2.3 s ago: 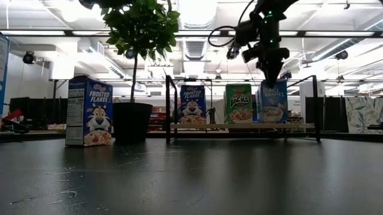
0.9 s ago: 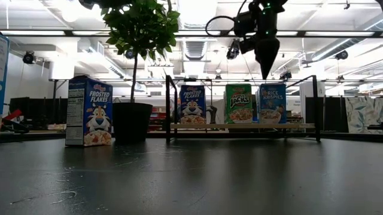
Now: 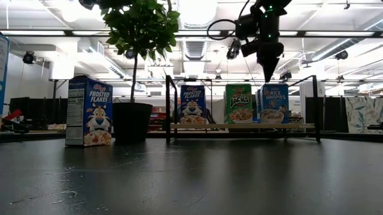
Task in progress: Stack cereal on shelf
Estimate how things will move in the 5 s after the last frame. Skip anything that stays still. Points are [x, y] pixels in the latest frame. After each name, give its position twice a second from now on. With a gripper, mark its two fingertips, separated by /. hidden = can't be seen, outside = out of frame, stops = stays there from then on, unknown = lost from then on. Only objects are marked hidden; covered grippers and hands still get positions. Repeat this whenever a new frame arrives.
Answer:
dark blue Frosted Flakes box: [89, 112] [89, 112] [89, 112] [89, 112] [89, 112] [89, 112] [87, 112] [81, 111] [76, 110] stops
left gripper: outside outside [75, 17]/[87, 6] [78, 50]/[90, 34] [86, 70]/[105, 65] [86, 83]/[101, 81] [87, 90]/[99, 89] [95, 69]/[104, 66] [97, 61]/[101, 57] [89, 83]/[86, 80] [86, 96]/[82, 93]
right gripper: [267, 83]/[266, 82] [257, 49]/[256, 47] [242, 9]/[242, 7] [243, 11]/[242, 8] [241, 14]/[240, 11] [240, 17]/[239, 14] [239, 21]/[238, 18] [241, 25]/[240, 22] [243, 29]/[241, 26] stops

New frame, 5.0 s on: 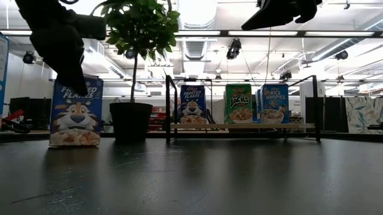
dark blue Frosted Flakes box: [76, 110] [112, 76] [183, 53] [200, 80] [205, 91] [205, 96] [202, 101] [202, 100] stops
left gripper: [86, 96]/[82, 93] [114, 60]/[109, 57] [181, 38]/[177, 38] [202, 70]/[196, 69] [209, 83]/[202, 82] [210, 85]/[203, 84] [211, 85]/[204, 85] [215, 70]/[197, 67] [202, 91]/[191, 87] [207, 100]/[184, 107] [204, 81]/[193, 82]

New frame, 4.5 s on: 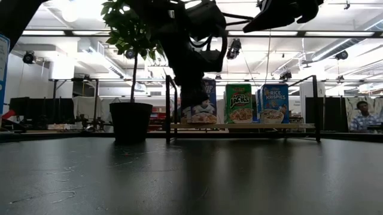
dark blue Frosted Flakes box: [200, 100] [199, 101] [198, 101] [198, 101] [197, 101] [194, 102] stops
left gripper: [207, 100]/[184, 107] [204, 81]/[193, 82] [191, 53]/[188, 50] [165, 24]/[162, 23] [149, 23]/[146, 23] [148, 26]/[145, 25] [148, 26]/[145, 26] [145, 24]/[142, 24] [141, 21]/[138, 20] outside outside
right gripper: [245, 33]/[243, 30] [246, 37]/[244, 34] [242, 52]/[240, 50] [228, 75]/[226, 73] [217, 81]/[214, 79] [209, 83]/[207, 81] [206, 82]/[205, 81] [209, 73]/[207, 71] [216, 51]/[214, 48] [225, 37]/[222, 34] [231, 38]/[229, 35]

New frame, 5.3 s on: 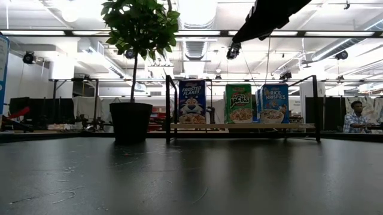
light blue Rice Krispies box: [1, 87] [47, 81] [94, 75] [147, 67] [218, 58] [236, 69] [245, 84] [248, 91] [248, 91] [244, 98] [241, 100]
left gripper: outside outside outside [133, 44]/[139, 39] [206, 45]/[205, 40] [228, 60]/[225, 57] [240, 74]/[236, 72] [242, 80]/[238, 78] [243, 81]/[239, 78] [246, 82]/[240, 81] [246, 84]/[240, 83]
right gripper: [234, 43]/[232, 40] [242, 39]/[240, 36] [251, 35]/[248, 32] [261, 31]/[258, 28] [274, 27]/[272, 23] [277, 23]/[275, 18] stops

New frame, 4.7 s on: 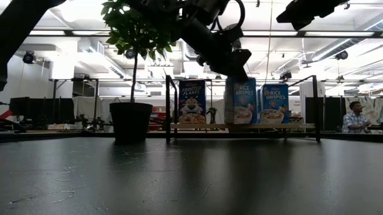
light blue Rice Krispies box: [242, 100] [241, 100] [241, 100] [241, 100] [241, 100] [240, 101] [240, 101] [245, 100] [259, 100] [273, 100] [277, 100]
left gripper: [247, 83]/[241, 82] [245, 84]/[240, 84] [245, 85]/[240, 84] [245, 86]/[239, 85] [244, 87]/[239, 85] [242, 88]/[238, 87] [242, 87]/[236, 85] [240, 75]/[232, 71] [231, 49]/[223, 47] outside outside
right gripper: [278, 23]/[276, 19] [278, 23]/[276, 20] [265, 44]/[266, 40] [252, 65]/[255, 60] [244, 82]/[248, 78] [244, 85]/[247, 82] [245, 85]/[247, 82] [252, 85]/[253, 82] [266, 85]/[266, 83] [279, 84]/[279, 82] [283, 82]/[283, 80]

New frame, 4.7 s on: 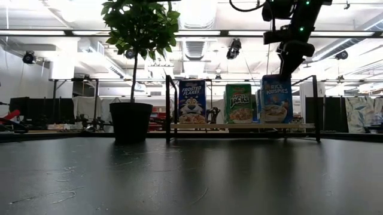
left gripper: outside outside outside outside outside outside outside outside outside [146, 29]/[143, 25] [77, 34]/[87, 23]
right gripper: [283, 83]/[283, 81] [283, 82]/[283, 79] [283, 81]/[283, 78] [286, 81]/[285, 79] [287, 82]/[285, 80] [271, 74]/[269, 72] [268, 77]/[266, 76] [268, 81]/[266, 79] [264, 70]/[262, 69] [253, 50]/[251, 48] [244, 36]/[241, 34]

